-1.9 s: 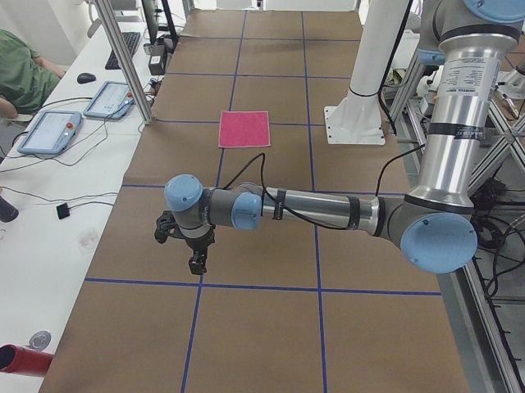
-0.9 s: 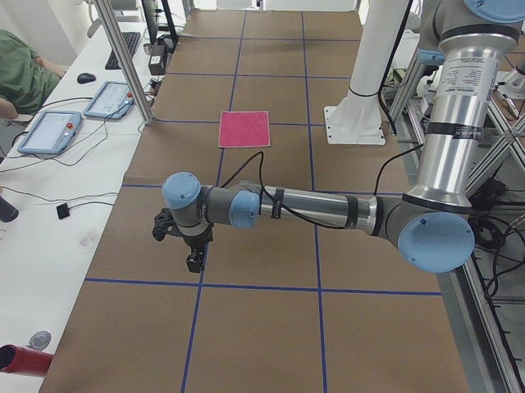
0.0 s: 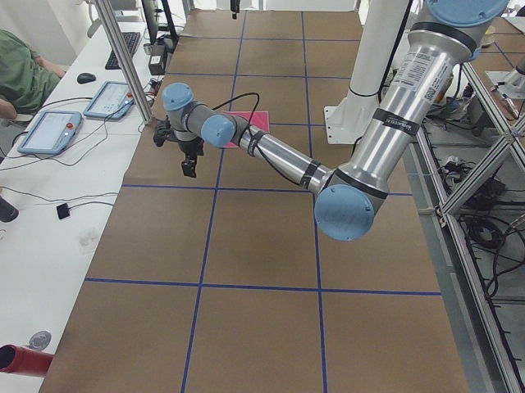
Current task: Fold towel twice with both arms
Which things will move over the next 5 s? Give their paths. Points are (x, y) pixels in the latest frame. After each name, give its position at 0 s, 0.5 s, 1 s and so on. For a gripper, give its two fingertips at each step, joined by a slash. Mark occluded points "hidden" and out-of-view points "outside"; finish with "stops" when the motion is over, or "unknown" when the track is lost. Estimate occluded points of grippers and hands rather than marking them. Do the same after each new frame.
robot's left gripper: (190, 179)/(198, 159) (226, 152)/(230, 133) (247, 142)/(245, 124) (267, 141)/(262, 124) (272, 145)/(268, 128) (271, 145)/(267, 129) (270, 146)/(266, 131) (270, 146)/(266, 132) (270, 145)/(267, 132) (269, 142)/(267, 136) (267, 137)/(267, 137)
robot's right gripper: (236, 18)/(239, 12) (240, 33)/(241, 29) (245, 45)/(247, 42) (249, 51)/(250, 48) stops

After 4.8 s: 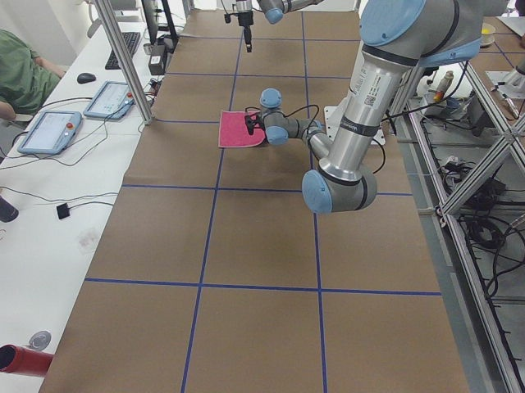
robot's left gripper: (267, 138)/(267, 137) (266, 135)/(266, 135) (266, 134)/(265, 134) (265, 133)/(265, 133) (256, 130)/(256, 130) (250, 134)/(250, 134) stops
robot's right gripper: (250, 53)/(251, 50) (250, 55)/(251, 52) (249, 74)/(251, 70) (252, 96)/(256, 93) (254, 102)/(258, 99) (255, 104)/(259, 101) (259, 109)/(265, 106) (263, 113)/(268, 110) (263, 116)/(268, 112) stops

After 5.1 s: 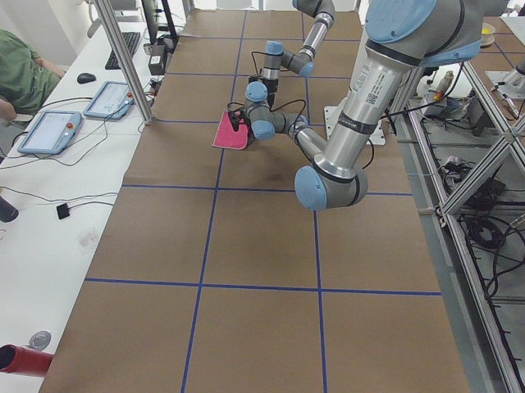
robot's left gripper: (251, 134)/(250, 134) (250, 134)/(250, 134) (248, 133)/(248, 133) (242, 132)/(241, 132) (236, 132)/(236, 131) (233, 134)/(233, 134) (232, 135)/(232, 135) (230, 132)/(230, 131) (228, 131)/(228, 131) stops
robot's right gripper: (265, 118)/(268, 115) (266, 116)/(267, 116) (263, 113)/(263, 113) (254, 108)/(254, 108) (244, 108)/(244, 108) (236, 108)/(236, 108) (233, 106)/(233, 106) (230, 108)/(231, 107) (228, 107)/(228, 107) stops

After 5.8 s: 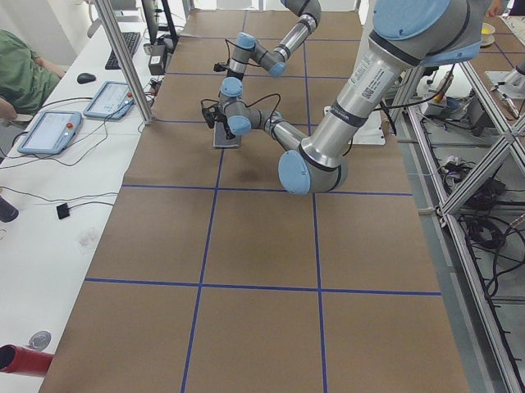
pink and grey towel: (228, 129) (228, 129) (228, 129) (228, 129) (228, 129) (229, 130) (232, 131) (243, 134) (253, 137) (263, 140) (264, 140)
robot's left gripper: (228, 137)/(220, 122) (222, 134)/(214, 118) (220, 135)/(212, 119) (220, 135)/(212, 119) (220, 135)/(211, 119) (219, 135)/(210, 119) (217, 135)/(208, 118) (214, 136)/(206, 120) (214, 140)/(205, 124) stops
robot's right gripper: (221, 107)/(231, 104) (224, 108)/(234, 105) (228, 109)/(238, 105) (229, 111)/(238, 107) (234, 113)/(237, 111) (238, 111)/(238, 111) (245, 106)/(245, 106) (265, 118)/(265, 118) (281, 131)/(281, 131) (281, 137)/(281, 136) (275, 134)/(278, 131)

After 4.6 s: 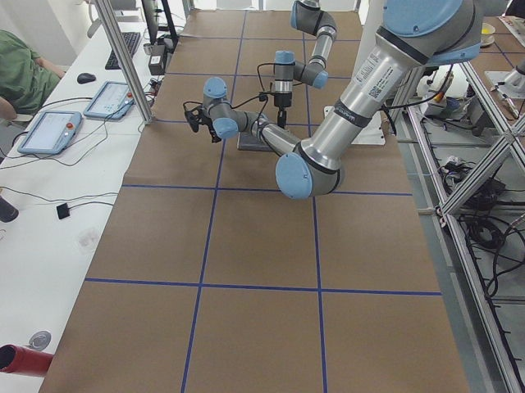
robot's left gripper: (214, 141)/(205, 125) (215, 143)/(206, 127) (224, 155)/(216, 138) (243, 151)/(232, 135) (277, 148)/(266, 133) (292, 152)/(281, 137) (294, 152)/(285, 138) (295, 152)/(287, 140) (294, 152)/(287, 142) (293, 150)/(287, 142) (290, 144)/(290, 143)
robot's right gripper: (281, 137)/(281, 136) (273, 132)/(277, 129) (251, 107)/(257, 104) (240, 90)/(244, 86) (236, 87)/(239, 82) stops

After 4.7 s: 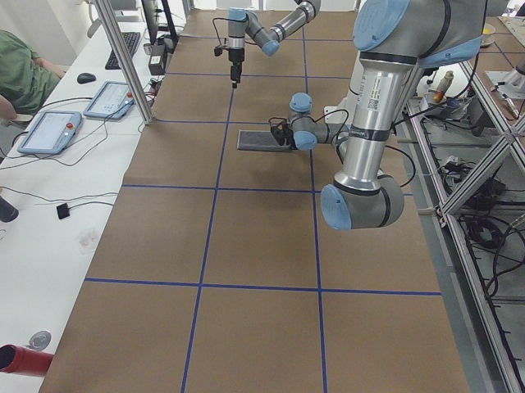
pink and grey towel: (264, 140) (263, 139) (259, 139) (253, 139) (248, 139) (247, 140) stops
robot's left gripper: (291, 147)/(289, 143) (289, 140)/(289, 140) (271, 128)/(271, 128) (246, 127)/(245, 127) (240, 132)/(239, 131) (239, 134)/(238, 132) (237, 138)/(229, 128) (231, 140)/(220, 126) (230, 139)/(218, 125) (231, 137)/(220, 123) (237, 139)/(226, 125)

